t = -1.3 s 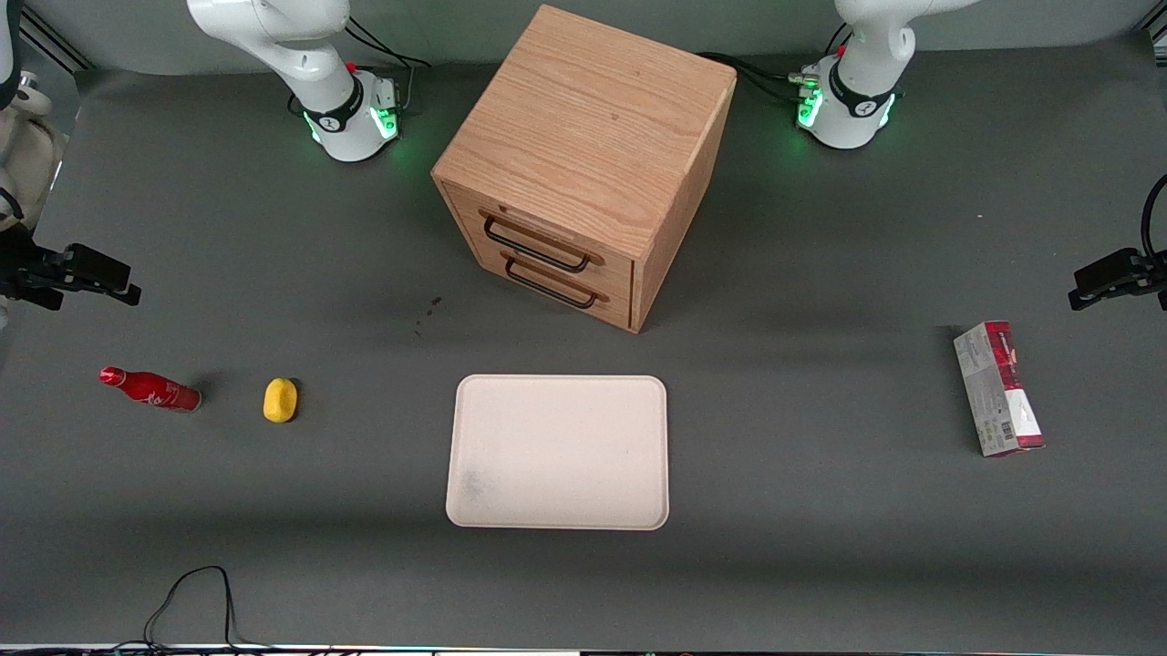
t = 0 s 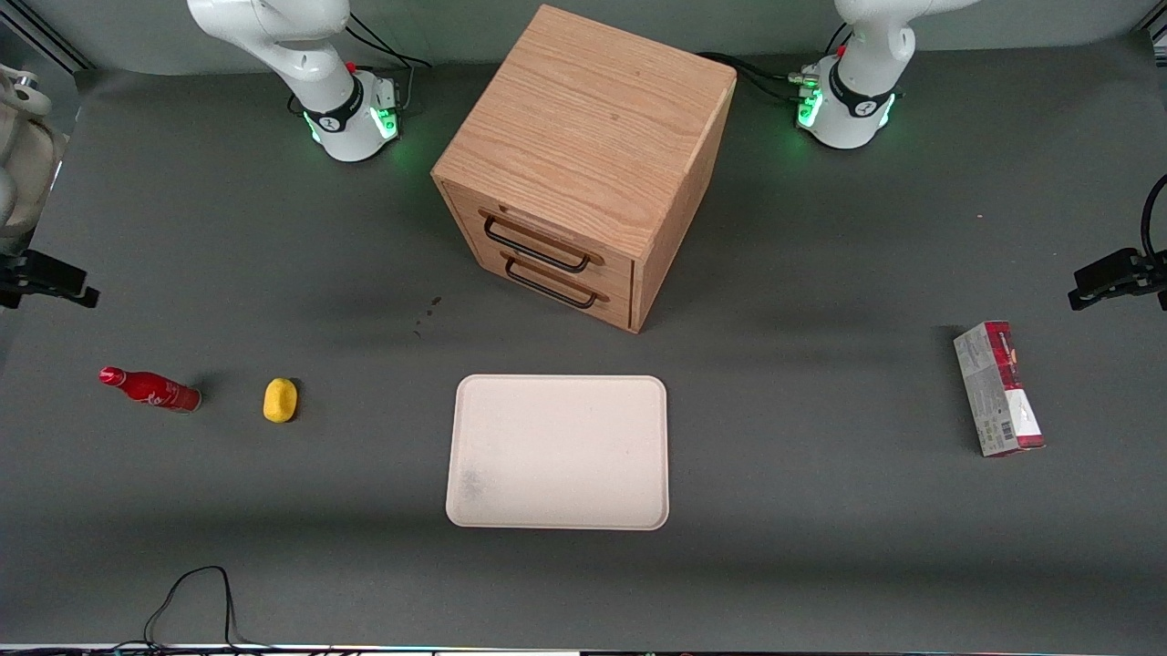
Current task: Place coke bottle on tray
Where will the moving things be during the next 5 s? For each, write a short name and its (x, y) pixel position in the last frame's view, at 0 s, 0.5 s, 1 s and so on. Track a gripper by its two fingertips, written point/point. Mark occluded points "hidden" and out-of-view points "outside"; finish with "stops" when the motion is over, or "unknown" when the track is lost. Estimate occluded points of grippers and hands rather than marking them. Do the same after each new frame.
red coke bottle: (153, 390) (153, 390) (153, 390) (153, 390) (153, 390) (153, 390) (145, 392) (110, 380) (40, 335) (116, 338) (310, 382)
gripper: (25, 302)/(96, 301) outside/(16, 313) outside/(26, 332) (50, 376)/(105, 371) (94, 383)/(146, 378) (103, 383)/(148, 378) (118, 383)/(135, 381) (61, 384)/(81, 380) outside (16, 328)/(44, 319) (280, 377)/(304, 370)

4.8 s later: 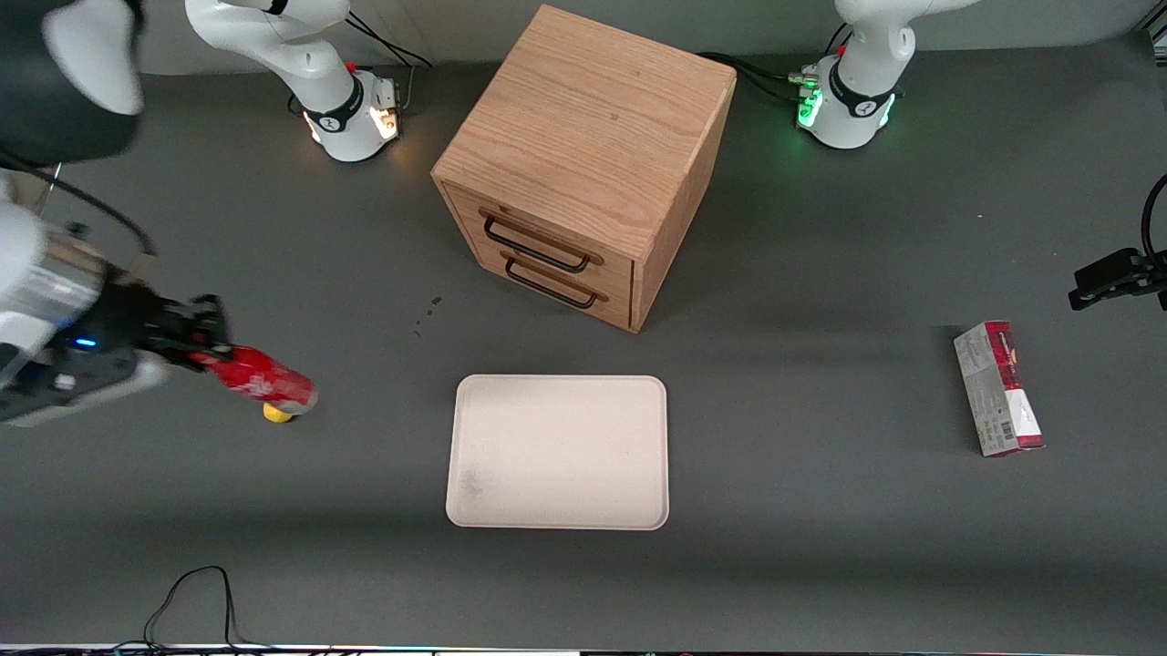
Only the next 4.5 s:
red coke bottle: (257, 375) (407, 396) (445, 436) (471, 465) stops
gripper: (206, 364)/(231, 356) (373, 379)/(397, 374) (406, 413)/(428, 408) (451, 462)/(470, 458) (451, 466)/(471, 463) (413, 450)/(472, 439) (314, 358)/(385, 351) (171, 319)/(243, 317) (105, 287)/(171, 289) (79, 282)/(149, 282)

